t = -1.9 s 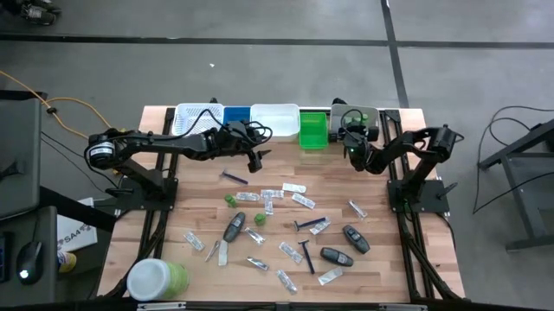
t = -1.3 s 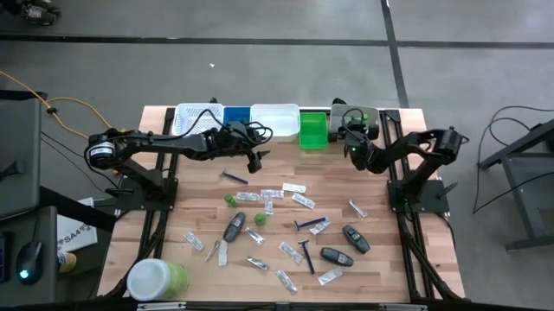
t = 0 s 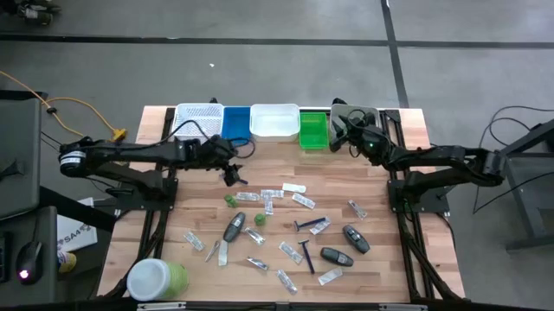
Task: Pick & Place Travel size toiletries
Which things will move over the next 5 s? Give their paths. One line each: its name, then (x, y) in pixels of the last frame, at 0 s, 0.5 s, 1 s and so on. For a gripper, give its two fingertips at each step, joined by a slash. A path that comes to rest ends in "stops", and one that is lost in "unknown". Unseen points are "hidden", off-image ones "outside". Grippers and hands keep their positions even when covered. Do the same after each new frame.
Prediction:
robot's left gripper: (236, 155)/(242, 166) (231, 168)/(235, 179) (229, 176)/(232, 187) (229, 182)/(230, 193) (229, 188)/(229, 199) (224, 187)/(225, 198) (220, 194)/(220, 205) (223, 194)/(221, 205) (228, 193)/(225, 205) (229, 195)/(226, 207) (230, 197)/(227, 209)
robot's right gripper: (331, 122)/(337, 117) (328, 125)/(333, 120) (325, 128)/(330, 123) (323, 130)/(328, 125) (320, 135)/(324, 129) (320, 135)/(324, 129) (320, 135)/(324, 129) (320, 136)/(323, 130) (320, 136)/(323, 130) (319, 137)/(323, 131) (317, 141)/(320, 134)

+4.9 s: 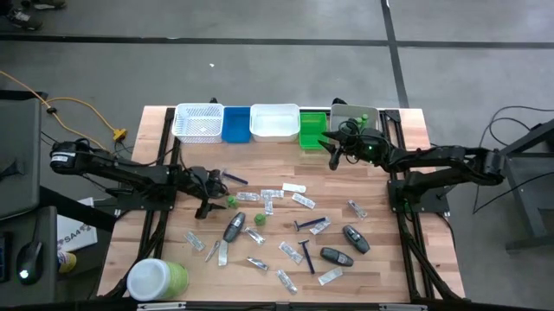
small green bottle: (232, 201) (232, 201) (232, 201) (233, 201) (234, 198) (239, 191) (250, 181) (261, 167) (258, 161) stops
robot's left gripper: (229, 198)/(225, 210) (234, 198)/(230, 210) (239, 200)/(235, 212) (239, 201)/(236, 210) (238, 203)/(237, 208) (246, 189)/(246, 194) (257, 182)/(257, 186) (266, 163)/(267, 168) (263, 154)/(264, 158) stops
robot's right gripper: (317, 141)/(321, 134) (317, 141)/(321, 134) (317, 141)/(320, 134) (317, 141)/(320, 134) (317, 141)/(320, 134) (315, 147)/(317, 140) (313, 154)/(314, 147) (306, 160)/(307, 152) (284, 159)/(285, 151) (277, 164)/(277, 153) (271, 161)/(270, 145)

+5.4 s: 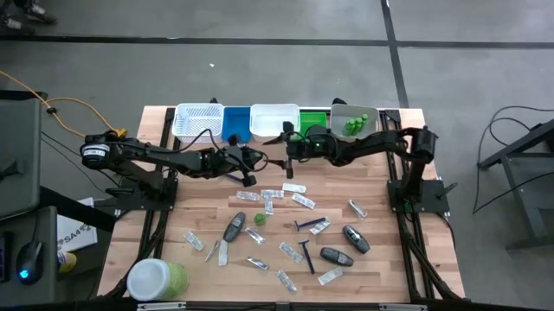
small green bottle: (256, 158) (256, 158) (257, 159) (259, 159) (265, 151) (289, 128) (327, 113) hidden hidden hidden hidden
robot's left gripper: (259, 153)/(261, 158) (259, 154)/(260, 159) (261, 156)/(262, 161) (262, 159)/(264, 164) (262, 155)/(264, 166) (250, 146)/(254, 158) stops
robot's right gripper: (263, 160)/(262, 145) (257, 164)/(255, 149) (255, 164)/(254, 151) (254, 163)/(253, 157) (256, 157)/(255, 152) (279, 128)/(281, 123) (328, 106)/(332, 104) (339, 104)/(343, 103) stops

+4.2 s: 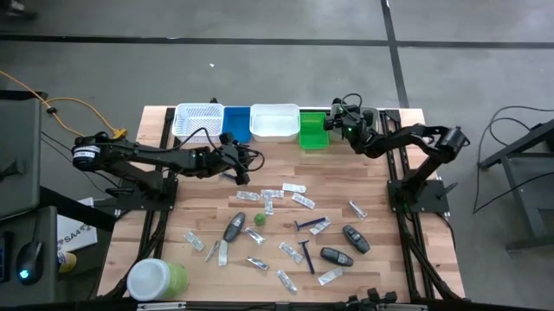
small green bottle: (260, 219) (260, 219) (260, 219) (260, 219) (260, 219) (260, 219) (260, 219) (260, 219) (260, 219) (259, 219) (268, 209)
robot's left gripper: (249, 147)/(254, 158) (249, 147)/(254, 158) (249, 147)/(254, 159) (247, 157)/(251, 169) (243, 187)/(246, 200) (247, 211)/(249, 223) (251, 212)/(254, 227) (255, 215)/(258, 230) (258, 213)/(262, 227) (261, 214)/(264, 224) (274, 210)/(274, 213)
robot's right gripper: (338, 109)/(343, 108) (338, 109)/(343, 108) (335, 104)/(341, 103) (325, 123)/(333, 116) (317, 161)/(322, 151) (317, 180)/(321, 170) (320, 185)/(324, 174) (317, 186)/(321, 176) (313, 187)/(318, 177) (313, 187)/(317, 177) (308, 193)/(311, 183)

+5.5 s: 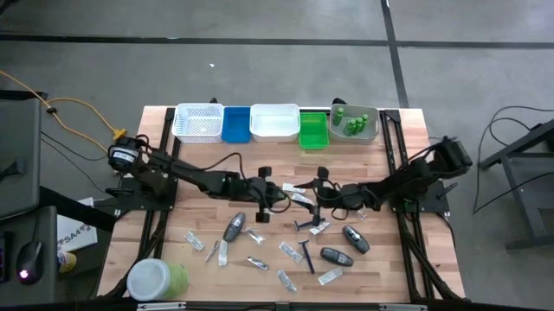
small green bottle: (279, 195) (279, 195) (290, 185) (316, 161) (343, 136) (349, 121) (350, 114) (349, 116) (347, 121) stops
robot's left gripper: (283, 194)/(283, 198) (283, 194)/(283, 197) (282, 194)/(282, 198) (275, 185)/(276, 193) (263, 174)/(265, 182) stops
robot's right gripper: (291, 199)/(293, 187) (277, 201)/(279, 184) (277, 194)/(277, 189) (284, 181)/(286, 176) (338, 133)/(343, 131) (346, 119)/(350, 118) (340, 113)/(344, 112) (340, 117)/(344, 116) (339, 119)/(344, 118) (338, 117)/(346, 116) (336, 128)/(346, 124)

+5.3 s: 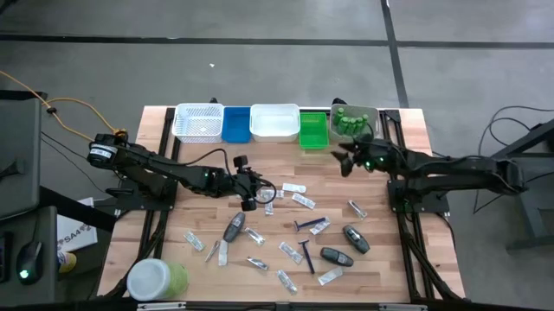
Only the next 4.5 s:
robot's right gripper: (331, 153)/(338, 146) (335, 178)/(340, 170) (354, 223)/(360, 216) (356, 246)/(363, 239) (352, 239)/(361, 231) (347, 238)/(355, 229) (345, 238)/(356, 225) (350, 241)/(363, 229) stops

